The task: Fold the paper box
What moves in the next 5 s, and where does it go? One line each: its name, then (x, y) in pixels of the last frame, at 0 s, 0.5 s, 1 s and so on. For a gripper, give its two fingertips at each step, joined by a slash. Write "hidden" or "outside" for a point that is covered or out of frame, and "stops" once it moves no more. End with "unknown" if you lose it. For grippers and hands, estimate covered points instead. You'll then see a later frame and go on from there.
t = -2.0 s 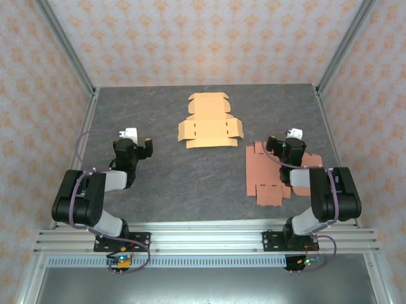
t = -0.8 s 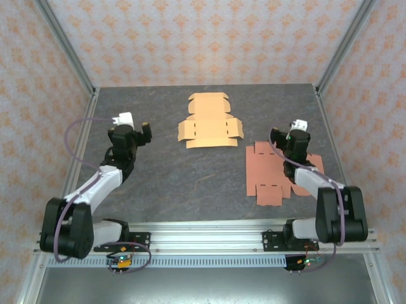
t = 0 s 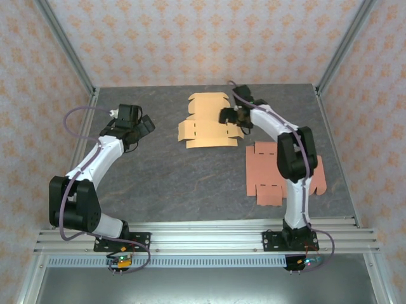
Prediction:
yellow paper box blank: (210, 122) (210, 122) (207, 145) (209, 149) (208, 149) (207, 149) (208, 150) (209, 151) (210, 151) (205, 149) (199, 146)
pink paper box blank: (282, 174) (282, 174) (282, 174) (284, 174) (284, 174) (284, 174) (284, 174) (284, 174) (284, 174) (280, 171) (274, 166)
robot's left gripper: (127, 136)/(146, 125) (123, 143)/(141, 130) (128, 147)/(144, 134) (162, 150)/(178, 140) (163, 149)/(179, 140) (162, 152)/(178, 142) (161, 152)/(177, 142) (159, 152)/(175, 143) stops
robot's right gripper: (224, 120)/(242, 122) (182, 132)/(199, 127) (185, 175)/(198, 165) (224, 138)/(240, 146) (234, 144)/(243, 157) (235, 139)/(241, 152) (238, 138)/(244, 153) (240, 143)/(246, 158) (242, 144)/(247, 160) (239, 142)/(244, 158) (229, 136)/(234, 152)

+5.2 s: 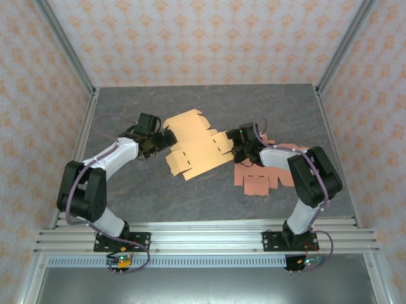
yellow paper box blank: (196, 144) (193, 143) (193, 143) (193, 143) (194, 144) (192, 140) (187, 134) (196, 128) (219, 122) (219, 123) (220, 125)
robot's left gripper: (155, 150)/(172, 140) (152, 152)/(169, 143) (150, 152)/(167, 143) (148, 153)/(165, 143) (148, 153)/(165, 143) (147, 154)/(165, 143) (146, 152)/(163, 141) (144, 145)/(161, 134) (131, 153)/(144, 137) (139, 154)/(153, 139) (147, 149)/(162, 135)
robot's right gripper: (228, 136)/(232, 152) (224, 133)/(228, 145) (223, 134)/(228, 147) (225, 134)/(230, 148) (226, 138)/(231, 151) (225, 137)/(227, 143) (222, 127)/(222, 127) (223, 101)/(223, 101) (169, 135)/(174, 133) (224, 121)/(234, 128) (225, 142)/(230, 156)

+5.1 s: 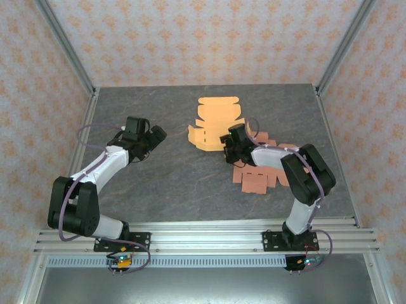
yellow paper box blank: (220, 125) (204, 121) (188, 116) (179, 144) (202, 161) (205, 166) (208, 170) (209, 167) (204, 156) (199, 147) (199, 144)
robot's left gripper: (147, 149)/(162, 135) (142, 148)/(157, 134) (129, 136)/(145, 122) (131, 135)/(148, 122) (144, 133)/(160, 123) (152, 142)/(168, 132) (168, 156)/(180, 150) (180, 157)/(182, 156) (171, 149)/(171, 149) (171, 141)/(171, 141) (162, 144)/(168, 143)
robot's right gripper: (222, 141)/(226, 153) (223, 141)/(223, 141) (208, 126)/(208, 126) (214, 137)/(214, 137) (212, 127)/(212, 127) (213, 122)/(219, 115) (226, 134)/(238, 135) (223, 130)/(235, 134) (196, 124)/(204, 138) (187, 109)/(191, 124) (193, 117)/(193, 117)

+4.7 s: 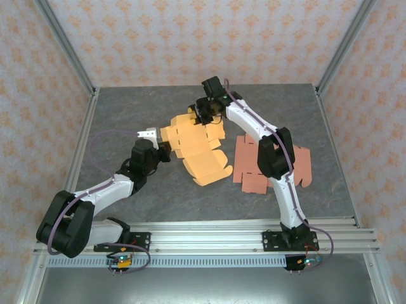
yellow paper box blank: (198, 146) (200, 143) (202, 141) (204, 139) (208, 142) (210, 140) (211, 140) (210, 140) (207, 141) (204, 146) (201, 148)
robot's left gripper: (168, 142)/(168, 142) (158, 144)/(170, 142) (151, 152)/(167, 149) (152, 149)/(168, 147) (166, 146)/(181, 147) (175, 151)/(190, 156) (179, 145)/(194, 150) (178, 151)/(193, 157) (178, 148)/(193, 152) (171, 146)/(182, 147) (171, 141)/(183, 142)
robot's right gripper: (189, 114)/(192, 120) (194, 122)/(194, 122) (195, 121)/(195, 121) (196, 121)/(196, 121) (200, 127)/(200, 127) (200, 125)/(200, 125) (203, 126)/(203, 126) (201, 127)/(201, 127) (198, 129)/(198, 129) (197, 129)/(197, 129) (193, 132)/(193, 132)

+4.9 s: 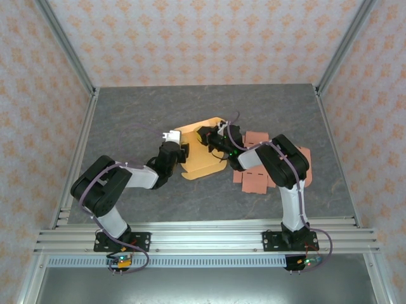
yellow paper box blank: (201, 148) (200, 148) (199, 148) (198, 152) (199, 158) (200, 161) (199, 162) (199, 161) (198, 161) (197, 159) (196, 155)
robot's left gripper: (173, 142)/(184, 143) (173, 140)/(180, 141) (176, 139)/(178, 139) (181, 140)/(182, 140) (182, 143)/(183, 143) (186, 145)/(187, 145) (182, 143)/(187, 144) (188, 141)/(188, 141) (185, 142)/(189, 143) (189, 142)/(190, 142) (184, 140)/(184, 141)
robot's right gripper: (195, 131)/(195, 131) (192, 133)/(192, 133) (193, 132)/(193, 132) (197, 127)/(199, 133) (202, 101)/(211, 104) (196, 137)/(204, 135) (197, 141)/(203, 139) (197, 142)/(203, 141) (196, 143)/(202, 141) (196, 142)/(203, 140) (212, 125)/(222, 121)

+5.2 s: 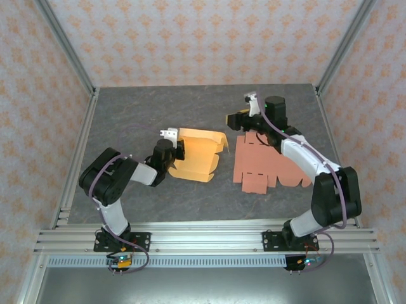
yellow paper box blank: (196, 153) (195, 152) (193, 152) (192, 151) (194, 150) (195, 150) (190, 150) (192, 149) (195, 147) (197, 145) (198, 144)
robot's left gripper: (180, 140)/(181, 140) (180, 137)/(180, 137) (178, 138)/(179, 138) (176, 140)/(176, 140) (176, 141)/(177, 141) (179, 141)/(179, 141) (168, 140)/(169, 140) (171, 139)/(171, 139) (174, 141)/(175, 140) stops
robot's right gripper: (226, 117)/(236, 114) (227, 132)/(234, 125) (215, 145)/(219, 138) (206, 140)/(210, 136) (206, 133)/(212, 132) (211, 129)/(218, 129) (211, 132)/(224, 130) (202, 135)/(211, 128) (206, 125)/(207, 125) (211, 123)/(212, 123) (208, 125)/(219, 123)

